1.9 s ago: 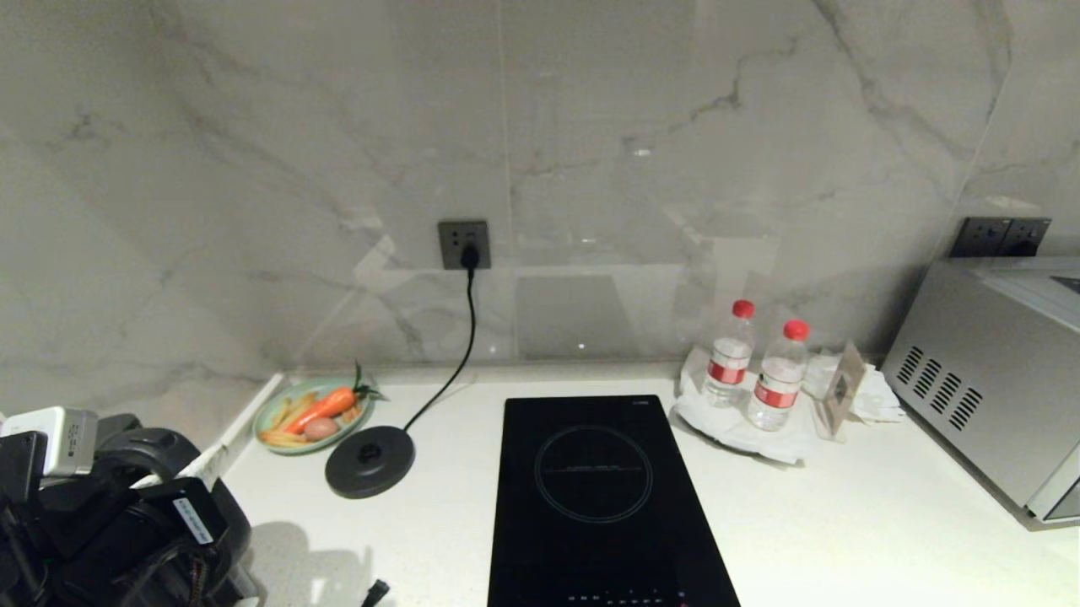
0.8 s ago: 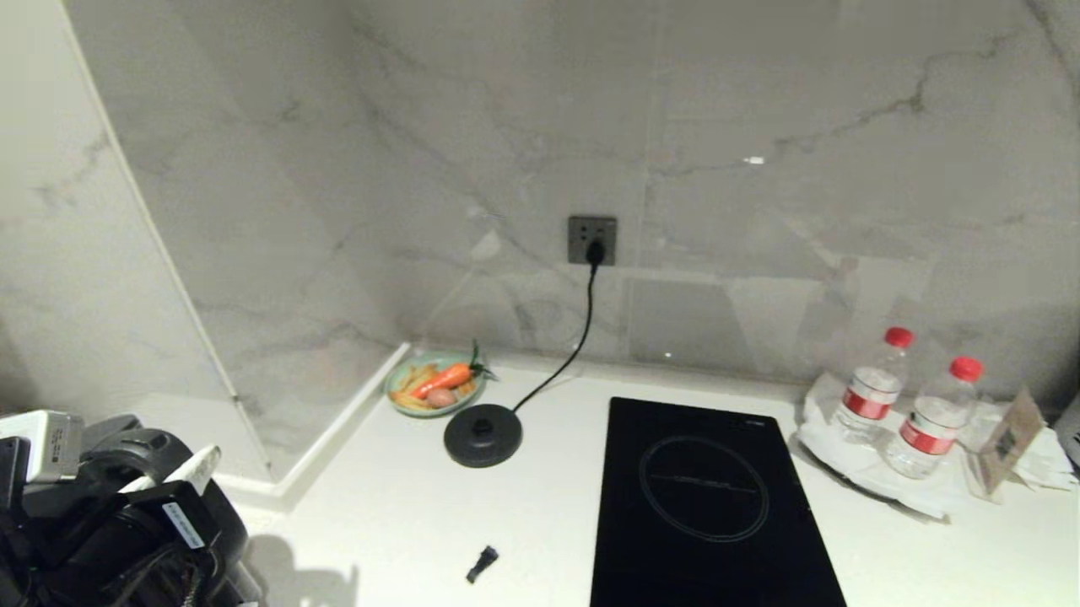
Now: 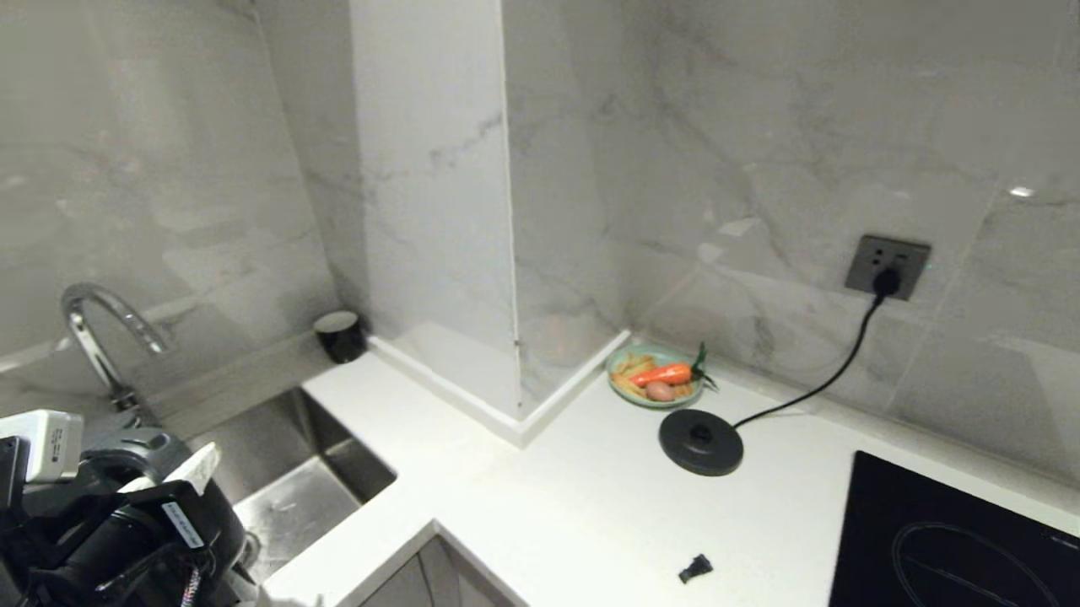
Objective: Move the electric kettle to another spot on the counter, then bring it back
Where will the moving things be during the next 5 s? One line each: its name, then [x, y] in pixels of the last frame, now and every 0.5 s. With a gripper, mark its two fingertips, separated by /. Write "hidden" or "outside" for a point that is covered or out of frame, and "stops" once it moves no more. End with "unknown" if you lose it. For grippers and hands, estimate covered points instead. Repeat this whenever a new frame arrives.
black electric kettle: [150, 521] [150, 519] [142, 496] [138, 491] [133, 486] [130, 484] [126, 493] [123, 501] stops
robot's left gripper: [175, 448]/[202, 441] [175, 446]/[202, 439] [160, 417]/[187, 409] [146, 363]/[171, 355] [178, 357]/[200, 351] [178, 391]/[200, 385] [183, 411]/[204, 405] [184, 432]/[204, 426] [184, 435]/[205, 428] [167, 440]/[222, 423] [164, 451]/[243, 428]

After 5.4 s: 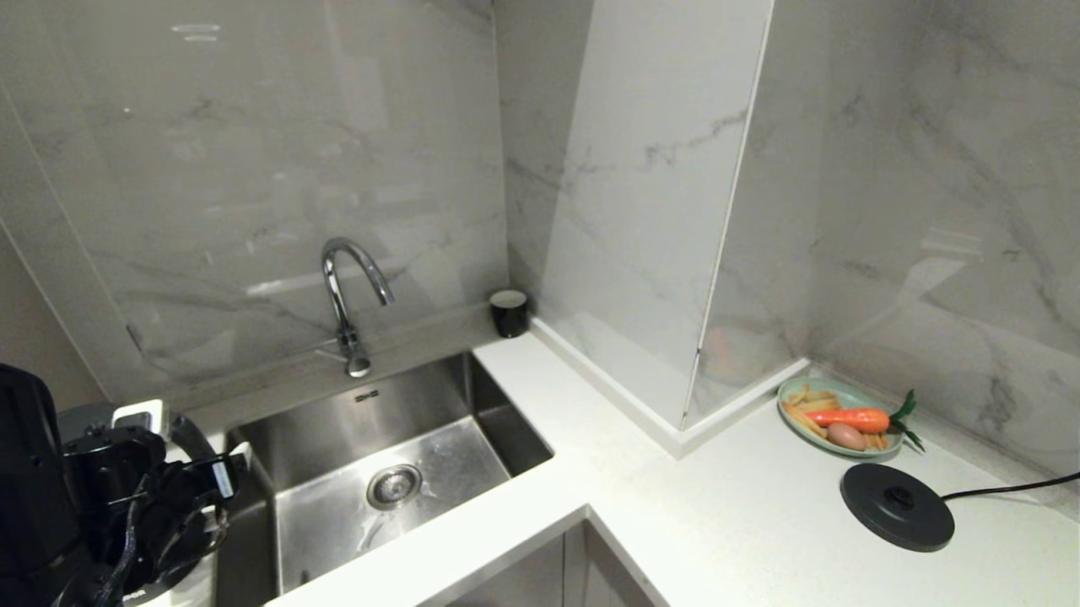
robot's left gripper: [155, 469]/[244, 442] [144, 495]/[241, 463] [131, 487]/[236, 456] [99, 447]/[215, 419] [66, 452]/[194, 426] [1, 485]/[141, 462] outside/[27, 505] outside outside outside outside

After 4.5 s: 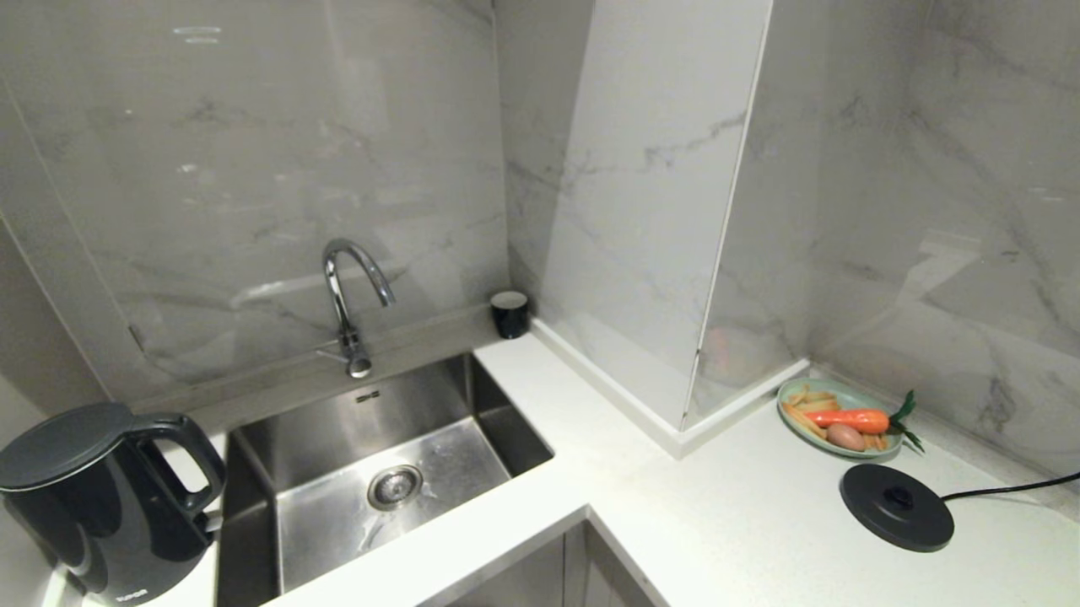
black electric kettle: [113, 502] [113, 502] [113, 502] [113, 502] [113, 502] [113, 502] [259, 448] [390, 404] [437, 395] [438, 396] [472, 395]

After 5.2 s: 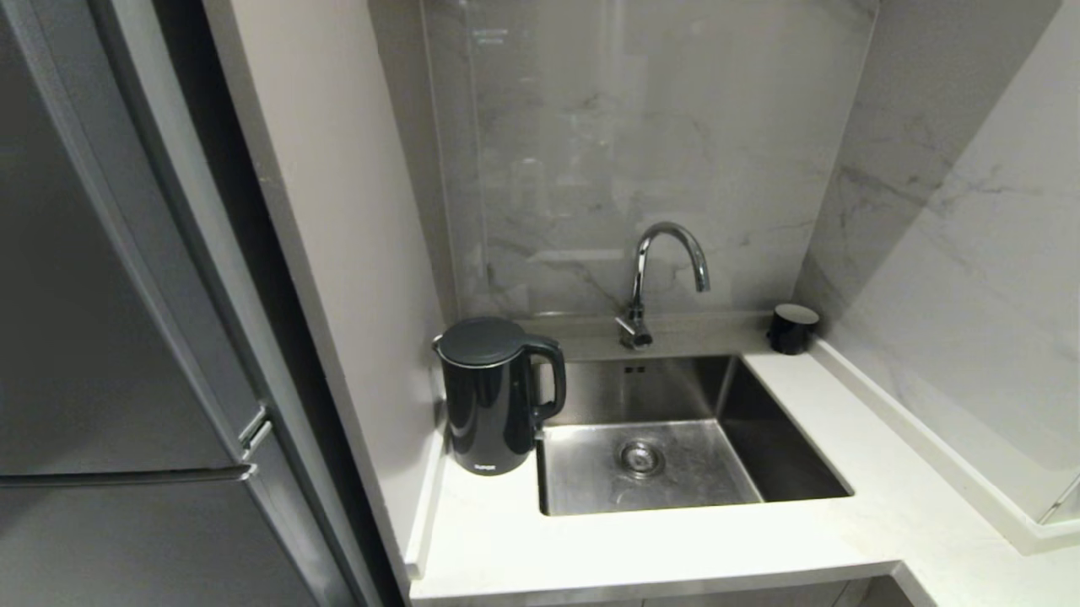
black electric kettle: [494, 395] [494, 395] [493, 390] [492, 385] [491, 379] [489, 363] [488, 344] [486, 315] [481, 267] [476, 220] [474, 202]

